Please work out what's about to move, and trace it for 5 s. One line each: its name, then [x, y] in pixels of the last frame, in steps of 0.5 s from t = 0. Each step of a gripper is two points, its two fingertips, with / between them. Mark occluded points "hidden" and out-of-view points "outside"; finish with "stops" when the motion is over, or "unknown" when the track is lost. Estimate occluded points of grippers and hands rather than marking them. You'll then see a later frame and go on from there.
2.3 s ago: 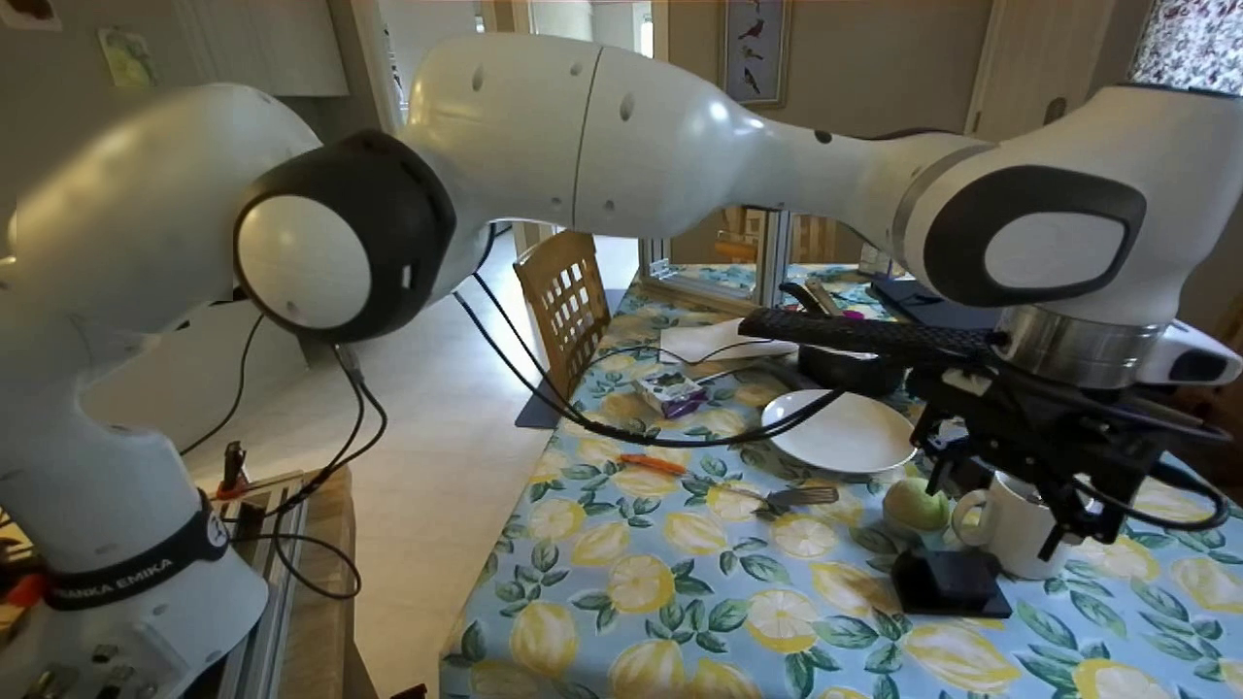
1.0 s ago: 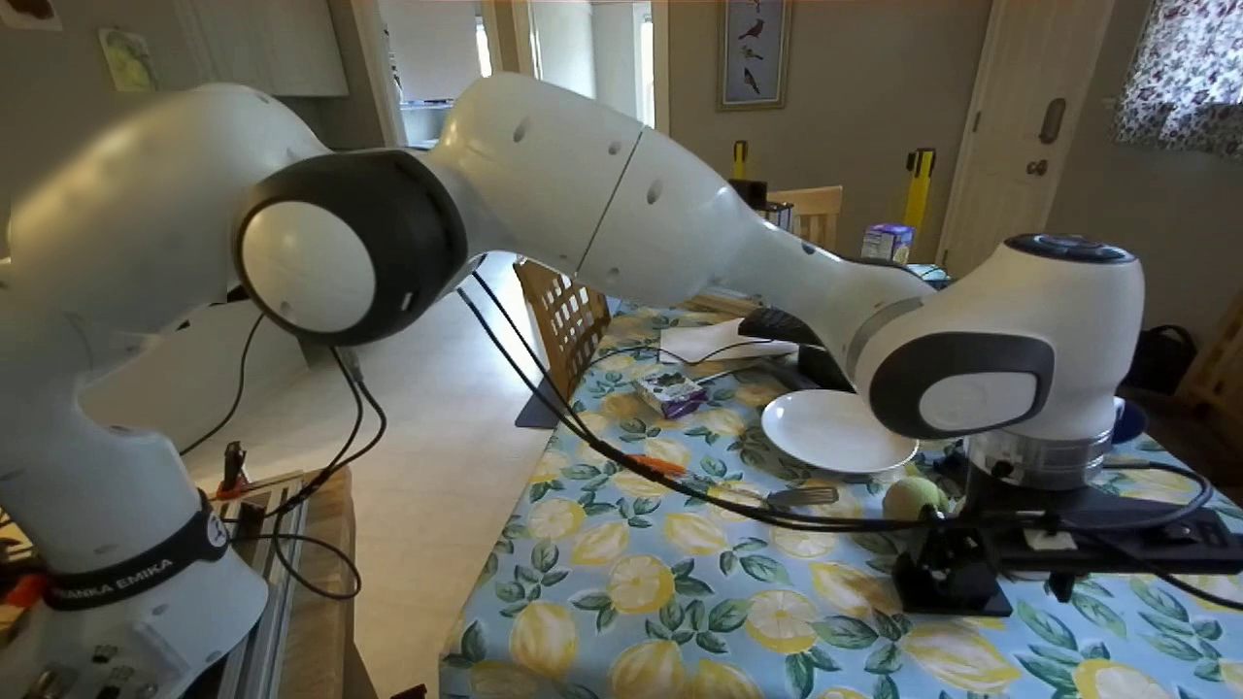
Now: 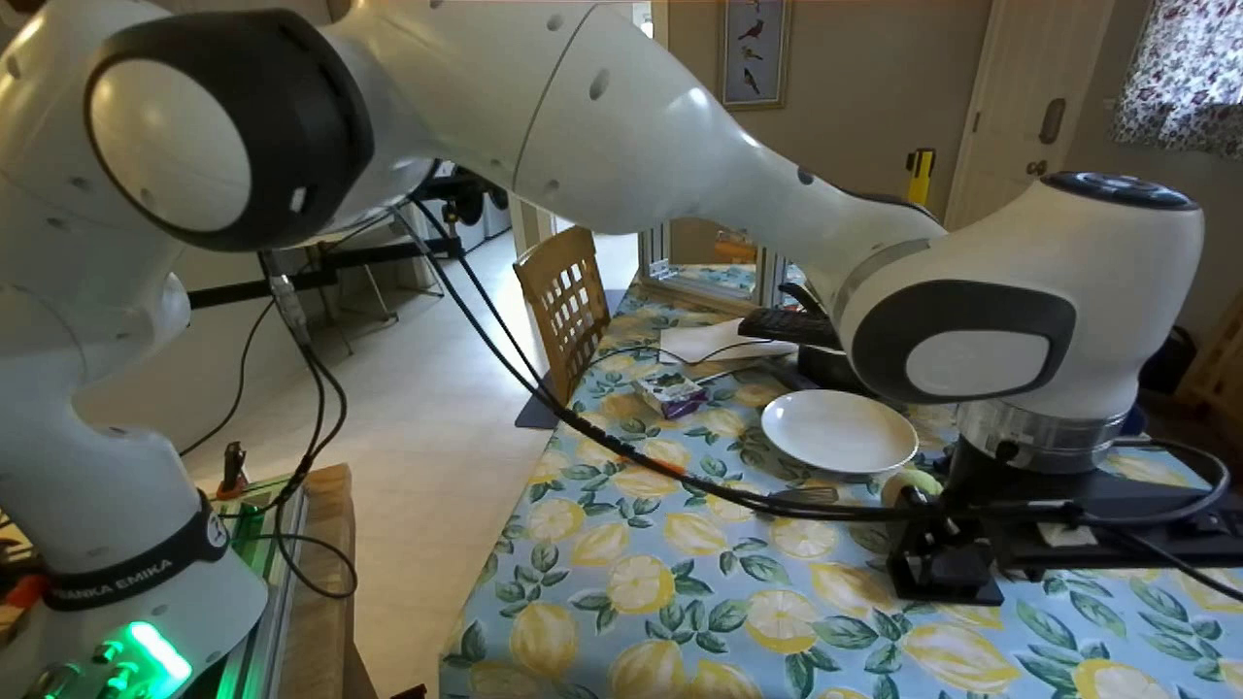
pale green ball: [913, 497] [913, 497] [913, 497] [914, 497] [915, 497] [913, 493] [913, 468] [905, 450] hidden hidden hidden
black block with light blue scoop: [944, 571] [944, 571] [944, 571] [944, 571] [944, 571] [944, 567] [952, 538] [932, 484] [915, 440] [912, 435] [909, 429]
gripper: [1029, 581]/[925, 583] [982, 569]/[886, 560] [999, 581]/[902, 572] [998, 578]/[905, 571] [976, 584]/[920, 579] [975, 585]/[918, 580] [987, 551]/[930, 554] [969, 488]/[916, 498] [933, 424]/[886, 437] stops

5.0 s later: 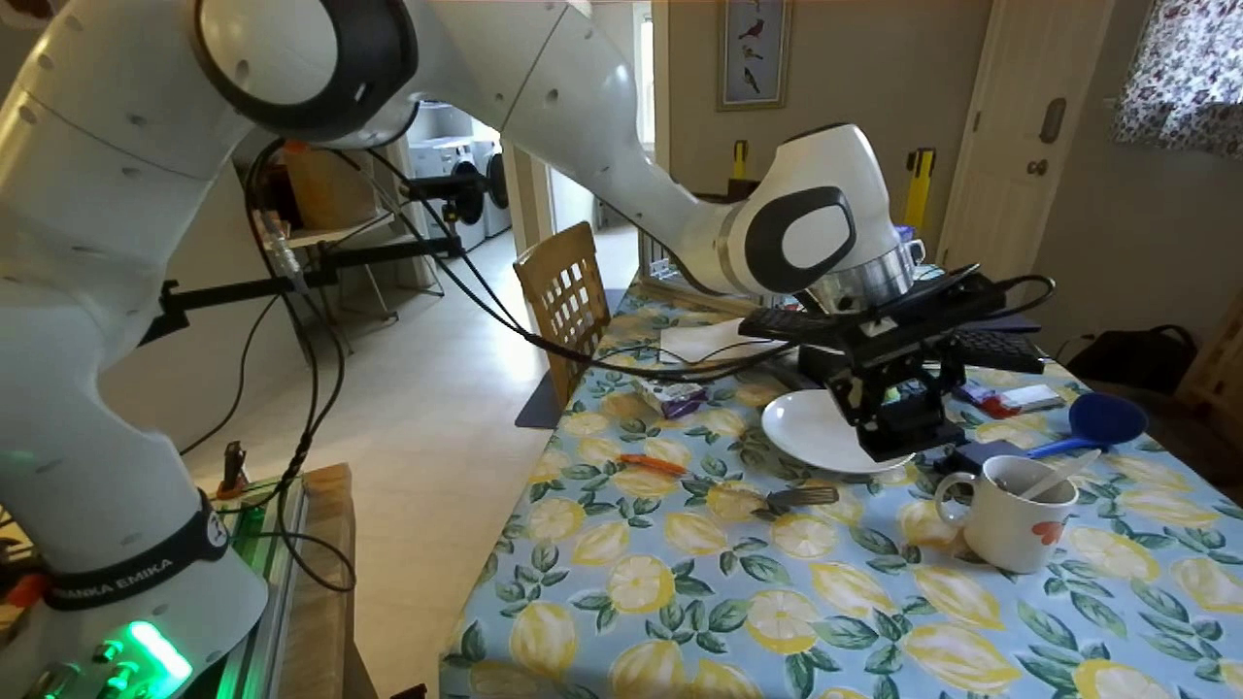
pale green ball: hidden hidden hidden [889, 425] [885, 424] [877, 421] [870, 420] [865, 426] [866, 411] [860, 409] [854, 418]
black block with light blue scoop: [909, 429] [900, 420] [906, 421] [918, 416] [917, 411] [903, 406] [891, 402] [887, 404] [886, 385] [880, 379] [875, 387]
gripper: [938, 426]/[892, 443] [926, 414]/[886, 433] [937, 412]/[900, 435] [942, 410]/[909, 435] [951, 393]/[921, 421] [932, 389]/[904, 416] [925, 381]/[901, 408] [912, 378]/[893, 404] [907, 354]/[893, 379] [890, 340]/[878, 361] [883, 355]/[871, 375]

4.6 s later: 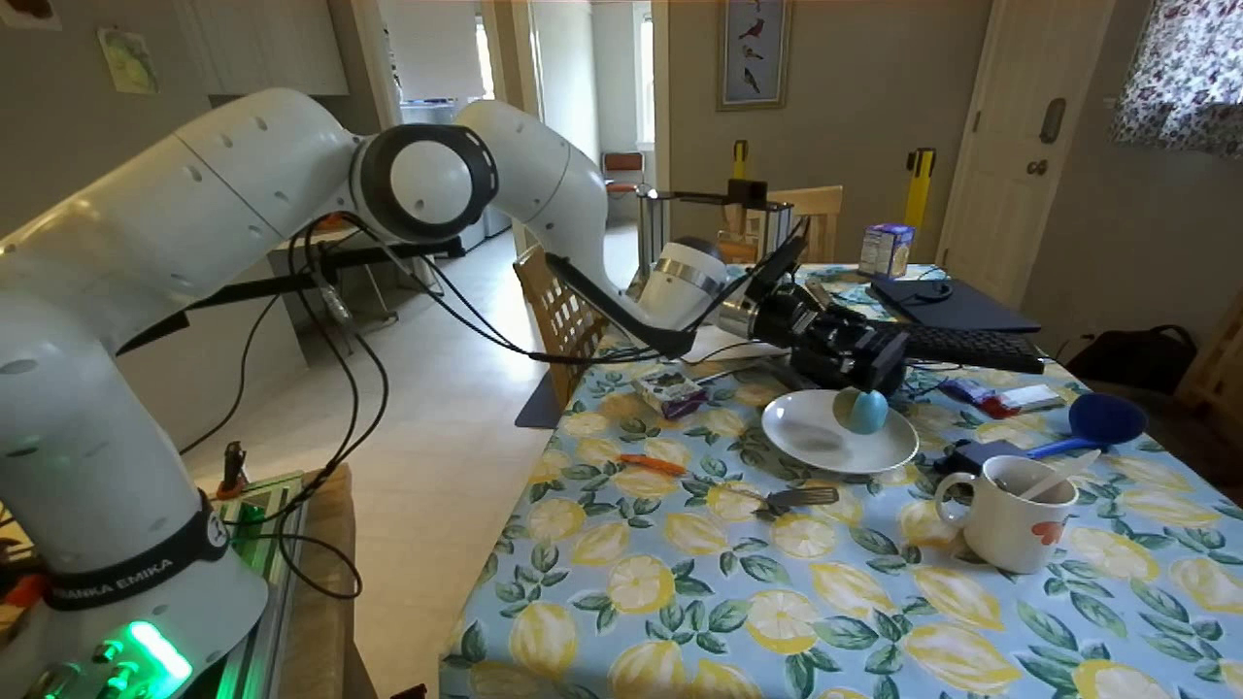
pale green ball: [858, 410] [853, 421] [849, 411] [845, 418] [853, 395] [857, 385] [860, 378] [855, 378] [827, 375] [826, 384] [830, 394]
black block with light blue scoop: [878, 379] [874, 390] [869, 380] [865, 387] [871, 366] [873, 354] [874, 343] [865, 343] [830, 340] [834, 349] [845, 359]
gripper: [888, 343]/[876, 365] [882, 355]/[870, 375] [877, 344]/[866, 363] [873, 353]/[862, 370] [882, 328]/[871, 346] [886, 306]/[874, 322] [880, 300]/[868, 316] [876, 306]/[865, 321] [829, 307]/[823, 315] [848, 309]/[841, 319] [866, 328]/[858, 341]

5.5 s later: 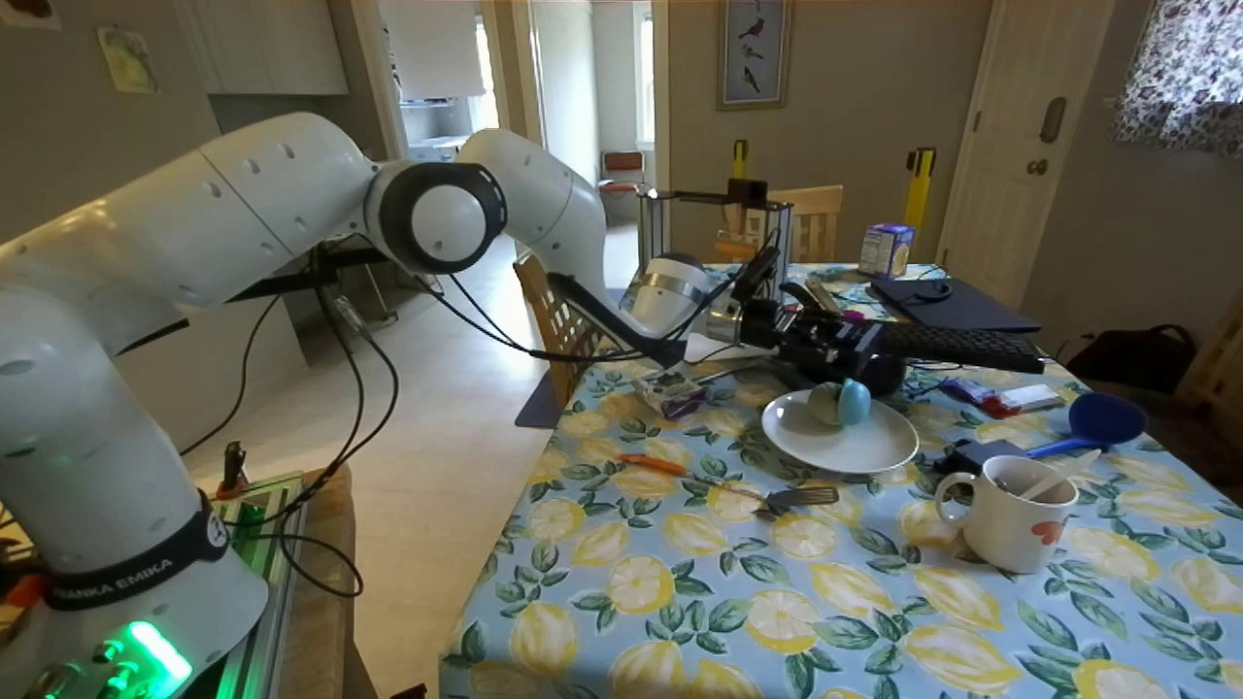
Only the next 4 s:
black block with light blue scoop: [855, 369] [869, 351] [871, 329] [835, 316] [776, 331] [752, 360] [727, 399] [688, 439] [670, 460]
gripper: [864, 336]/[857, 353] [873, 317]/[864, 339] [881, 289]/[865, 320] [850, 283]/[837, 320] [788, 304]/[776, 340] [762, 350]/[743, 388] [748, 372]/[724, 407] [696, 438]/[671, 467] [688, 450]/[660, 479]

